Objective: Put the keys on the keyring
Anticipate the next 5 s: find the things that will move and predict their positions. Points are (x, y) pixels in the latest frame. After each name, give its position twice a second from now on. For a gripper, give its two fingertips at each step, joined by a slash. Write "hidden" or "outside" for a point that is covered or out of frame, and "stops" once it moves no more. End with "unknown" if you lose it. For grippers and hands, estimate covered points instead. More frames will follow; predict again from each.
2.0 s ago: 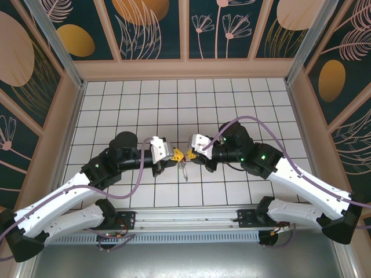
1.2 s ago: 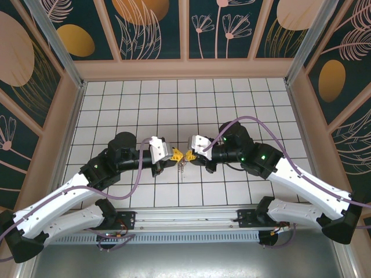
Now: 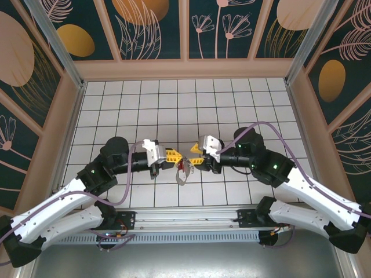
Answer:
metal keyring plate: (184, 171) (180, 170) (178, 170) (181, 168) (183, 164) (183, 166) (184, 168) (184, 168) (180, 170) (175, 173) (178, 170)
key with red tag: (180, 166) (181, 166) (181, 166) (182, 163) (185, 159) (185, 161) (185, 162) (184, 163) stops
robot's right gripper: (190, 160)/(191, 152) (186, 162)/(187, 155) (184, 160)/(184, 159) (184, 155)/(184, 155) (189, 154)/(189, 154) (187, 155)/(187, 155) (188, 157)/(188, 155) (187, 158)/(187, 158) stops

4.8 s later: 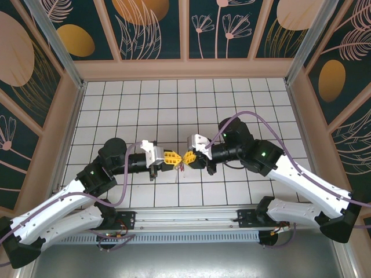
metal keyring plate: (178, 170) (178, 169) (180, 169) (184, 169) (186, 158) (183, 145) (176, 134) (178, 134) (185, 137) (191, 138) (192, 138)
key with red tag: (182, 166) (183, 163) (184, 161) (186, 159) (186, 150) (184, 139) (177, 129) (187, 134) (200, 141) (208, 144) (211, 144)
robot's left gripper: (181, 159)/(181, 159) (181, 157)/(181, 157) (182, 156)/(182, 156) (181, 151)/(182, 156) (172, 145)/(177, 155) (148, 137)/(169, 147) (138, 139)/(160, 145) (144, 138)/(165, 146) (157, 135)/(177, 144) (159, 133)/(179, 142) (119, 119)/(141, 117)
robot's right gripper: (184, 161)/(184, 161) (185, 158)/(185, 158) (186, 157)/(186, 157) (186, 154)/(186, 154) (188, 144)/(188, 144) (178, 127)/(178, 127) (169, 116)/(169, 116) (184, 126)/(184, 126) (205, 140)/(205, 140) (212, 137)/(219, 136) (233, 124)/(253, 122)

